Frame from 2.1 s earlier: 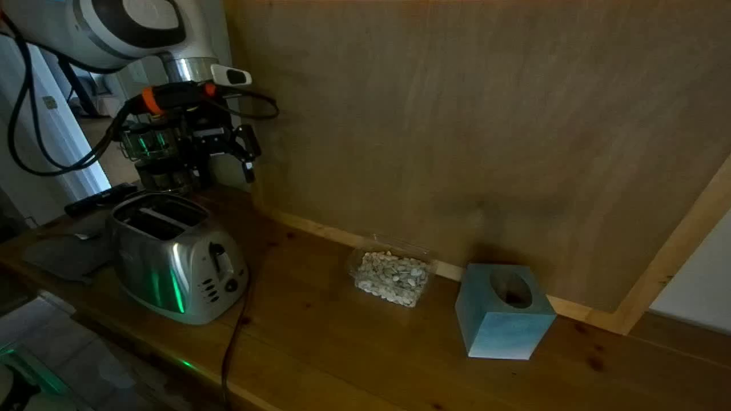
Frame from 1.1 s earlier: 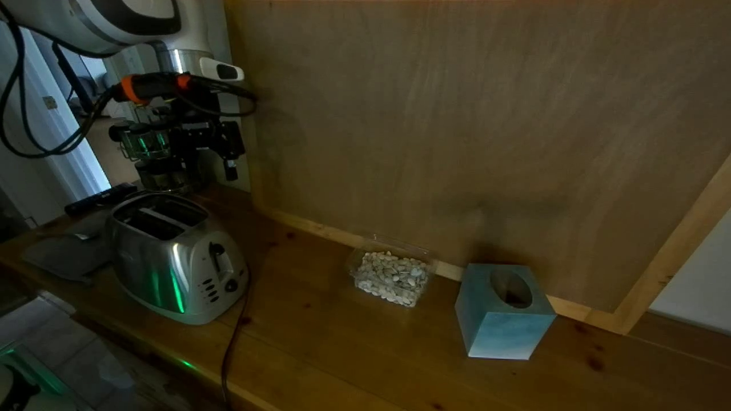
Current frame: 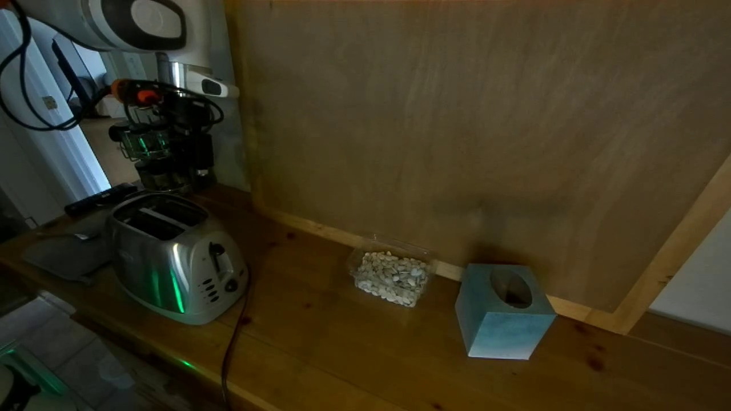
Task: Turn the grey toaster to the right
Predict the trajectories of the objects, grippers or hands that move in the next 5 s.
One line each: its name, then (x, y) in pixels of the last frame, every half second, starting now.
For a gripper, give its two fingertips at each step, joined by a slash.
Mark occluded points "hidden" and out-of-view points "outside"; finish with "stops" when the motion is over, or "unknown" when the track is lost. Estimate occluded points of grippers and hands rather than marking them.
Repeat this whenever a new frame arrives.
gripper: (200, 186)/(184, 176) (192, 190)/(181, 179) (188, 195)/(181, 183) (182, 194)/(189, 181) (169, 205)/(182, 192) (173, 206)/(189, 190) (167, 213)/(186, 197) (178, 211)/(189, 202) (181, 210)/(191, 203) (182, 208)/(193, 202) (194, 204)/(206, 199)

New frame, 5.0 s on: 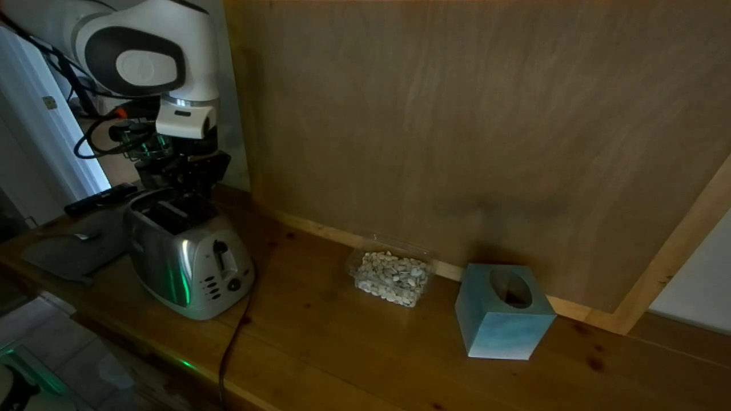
gripper: (194, 204)/(206, 199) (196, 203)/(209, 199) (192, 204)/(206, 202) (189, 202)/(208, 199) (167, 177)/(206, 164) (160, 184)/(193, 167) (181, 196)/(197, 179) (198, 190)/(196, 178) (204, 187)/(195, 172) (205, 185)/(191, 175) (205, 180)/(176, 177)

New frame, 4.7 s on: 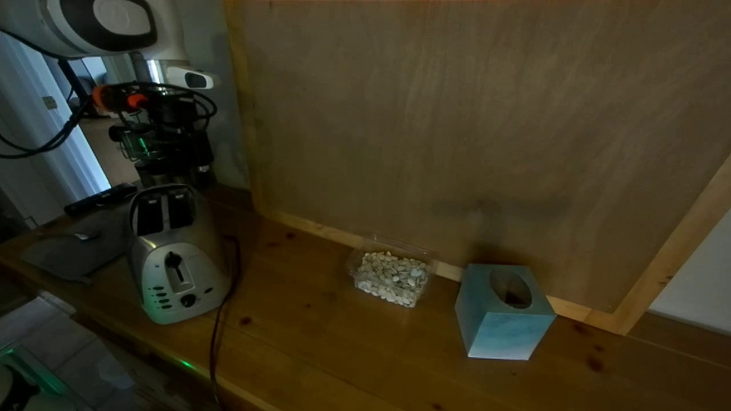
gripper: (203, 182)/(182, 175) (214, 181)/(179, 181) (219, 196)/(179, 197) (216, 204)/(185, 206) (211, 207)/(193, 209) (218, 211)/(201, 211) (218, 215)/(203, 213) (204, 216)/(193, 211) (201, 216)/(195, 210) (203, 217)/(198, 211) (210, 195)/(197, 185)

